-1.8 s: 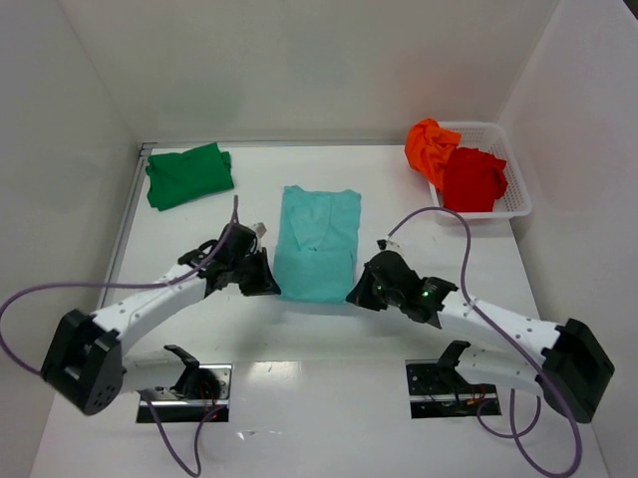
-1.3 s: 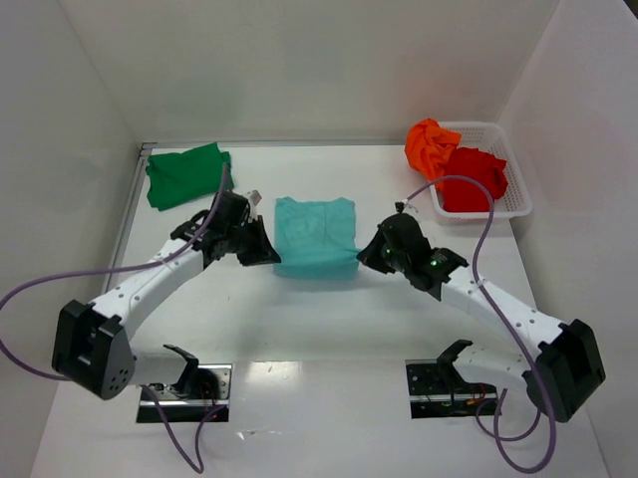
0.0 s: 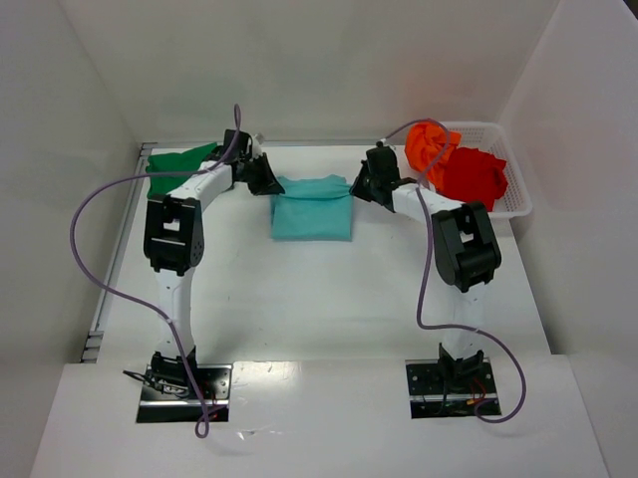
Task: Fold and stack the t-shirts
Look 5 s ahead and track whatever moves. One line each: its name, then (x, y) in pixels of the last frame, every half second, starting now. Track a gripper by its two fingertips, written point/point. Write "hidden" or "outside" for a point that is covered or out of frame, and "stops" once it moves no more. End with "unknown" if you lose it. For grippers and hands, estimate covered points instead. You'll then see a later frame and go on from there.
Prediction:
teal t-shirt: (312, 209) (310, 208) (306, 199) (307, 195) stops
robot's left gripper: (283, 192)/(283, 192) (279, 197)/(279, 197) (270, 181)/(270, 181) (251, 185)/(269, 175) (273, 178)/(278, 175) (278, 184)/(283, 182) (272, 187)/(273, 187) (257, 191)/(272, 184) (259, 201)/(278, 191) (263, 202)/(283, 191) (276, 199)/(295, 188)
robot's right gripper: (352, 191)/(352, 191) (348, 188)/(348, 188) (342, 171)/(342, 171) (330, 174)/(350, 180) (341, 171)/(346, 172) (338, 177)/(342, 178) (331, 169)/(334, 170) (323, 170)/(326, 171) (329, 171)/(346, 174) (341, 177)/(365, 180) (368, 141)/(397, 146)

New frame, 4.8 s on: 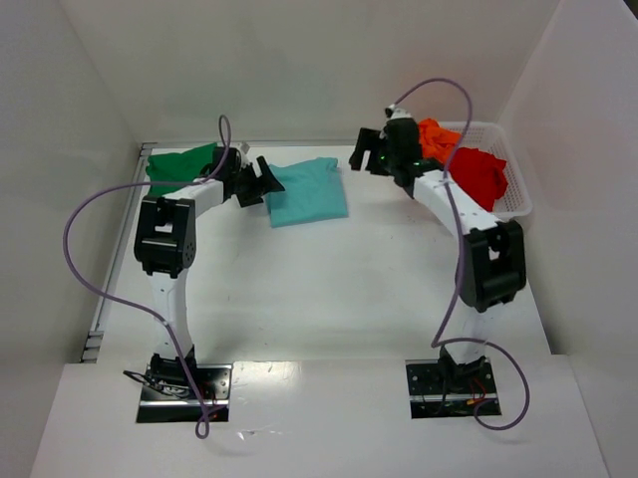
teal t-shirt: (305, 192) (313, 191) (315, 191) (269, 177) (237, 168) (207, 166) (179, 164) (166, 163) (170, 178) stops
robot's left gripper: (264, 201)/(284, 190) (277, 200)/(294, 189) (282, 196)/(282, 196) (238, 163)/(238, 163) (201, 156)/(201, 156) (162, 152)/(162, 152) (138, 155)/(138, 155) (127, 160)/(134, 151) (118, 165)/(140, 144) (181, 154)/(208, 143) (178, 167)/(200, 155)
robot's right gripper: (350, 162)/(376, 165) (369, 147)/(398, 152) (386, 136)/(418, 142) (398, 153)/(432, 159) (404, 164)/(438, 169) (403, 165)/(437, 170) (401, 169)/(434, 173) (398, 171)/(431, 176) (395, 172)/(427, 177) (393, 184)/(426, 189) (393, 183)/(426, 189)

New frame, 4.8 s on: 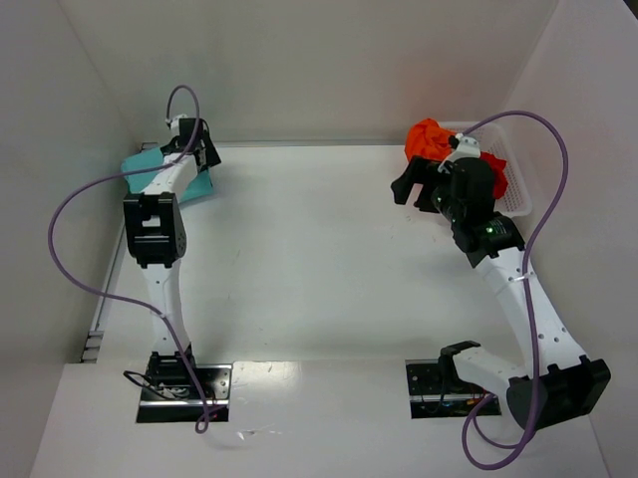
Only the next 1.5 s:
robot's left gripper: (183, 172)/(208, 161) (178, 164)/(201, 151) (197, 132)/(229, 125) (215, 200)/(245, 196)
robot's right gripper: (394, 184)/(427, 189) (393, 183)/(425, 189) (402, 161)/(436, 170) (408, 164)/(441, 175)

